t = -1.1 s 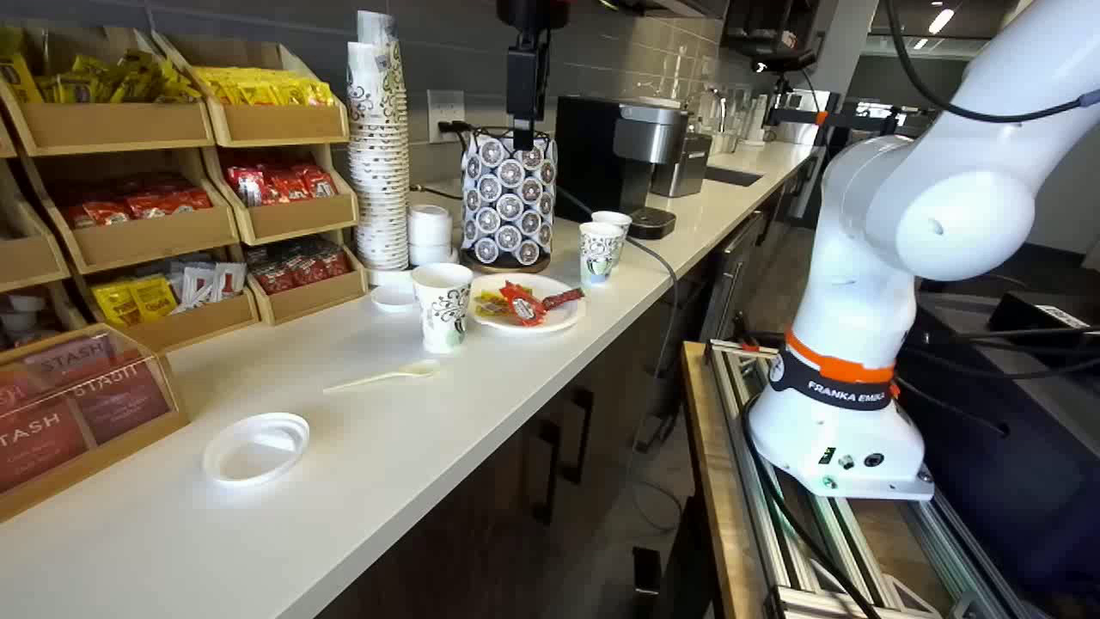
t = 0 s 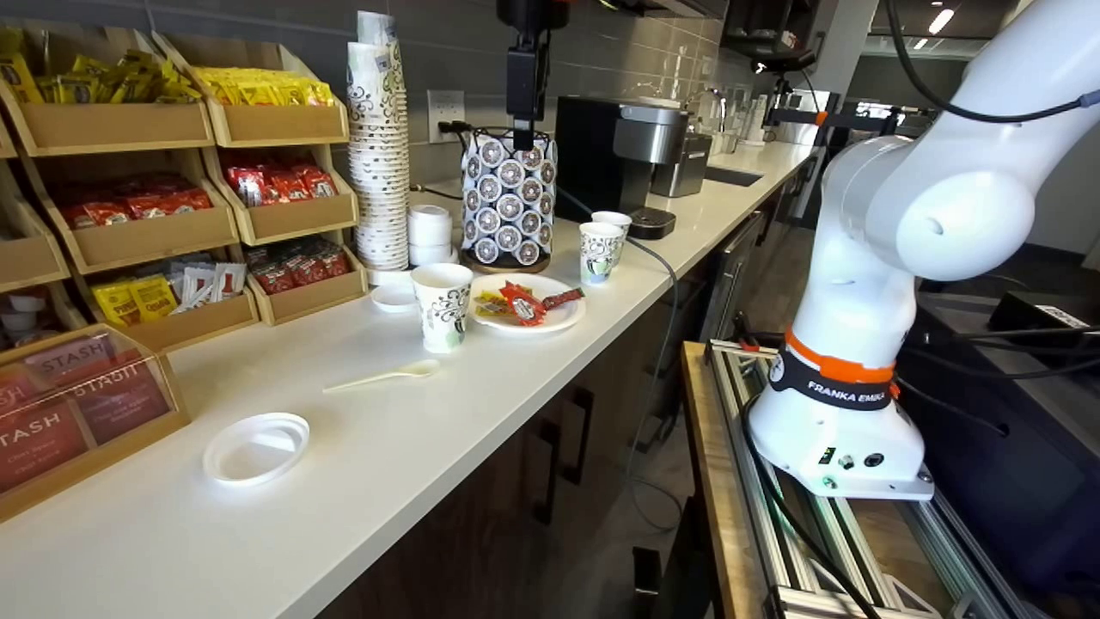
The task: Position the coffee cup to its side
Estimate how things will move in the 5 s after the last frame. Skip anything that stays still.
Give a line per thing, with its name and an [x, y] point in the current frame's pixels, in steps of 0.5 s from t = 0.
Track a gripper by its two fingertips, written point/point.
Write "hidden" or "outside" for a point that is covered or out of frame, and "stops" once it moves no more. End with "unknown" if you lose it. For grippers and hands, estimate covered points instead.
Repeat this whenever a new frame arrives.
gripper: [534, 119]/[524, 147] [534, 119]/[524, 147] [534, 119]/[524, 147] [534, 119]/[524, 147] [534, 119]/[524, 147] [533, 122]/[522, 150] [509, 189]/[486, 214] [456, 234]/[424, 258] [437, 261]/[405, 288] [437, 279]/[415, 301] [433, 285]/[420, 297]

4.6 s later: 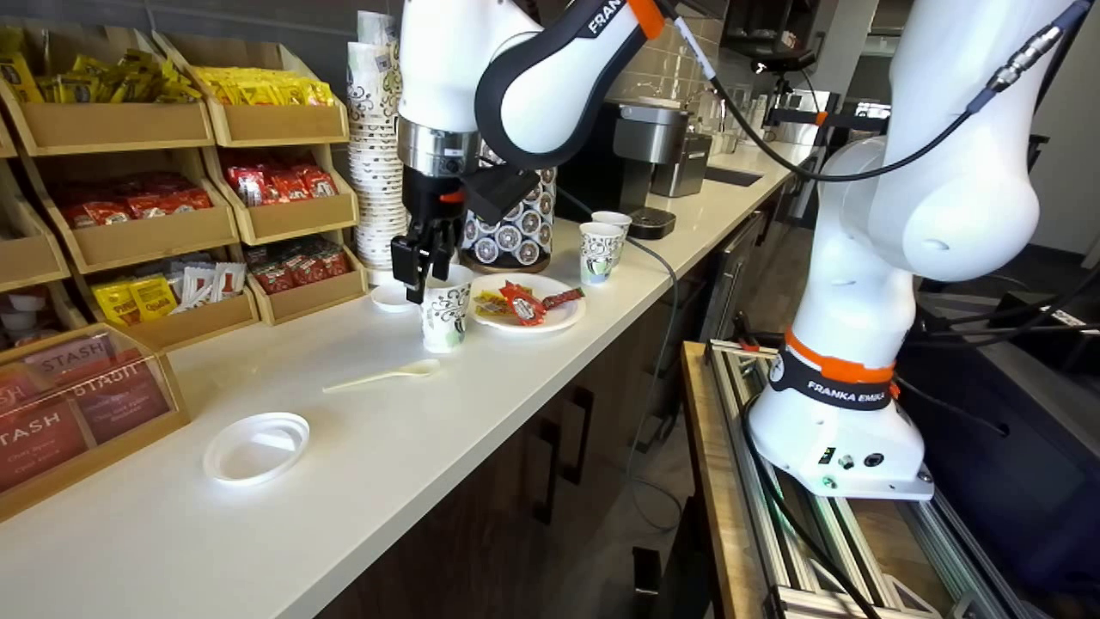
patterned paper coffee cup: [442, 306] [430, 301] [419, 295] [394, 294] [363, 273] [349, 260] [338, 285] [329, 311] [330, 317] stops
gripper: [438, 278]/[415, 300] [431, 288]/[422, 296] [414, 265]/[412, 267] [383, 265]/[380, 265] [360, 226]/[357, 224] [355, 217]/[352, 215] [346, 246]/[343, 244] [343, 282]/[341, 280] [340, 280]/[325, 270] [377, 229]/[336, 209] [459, 249]/[417, 249]

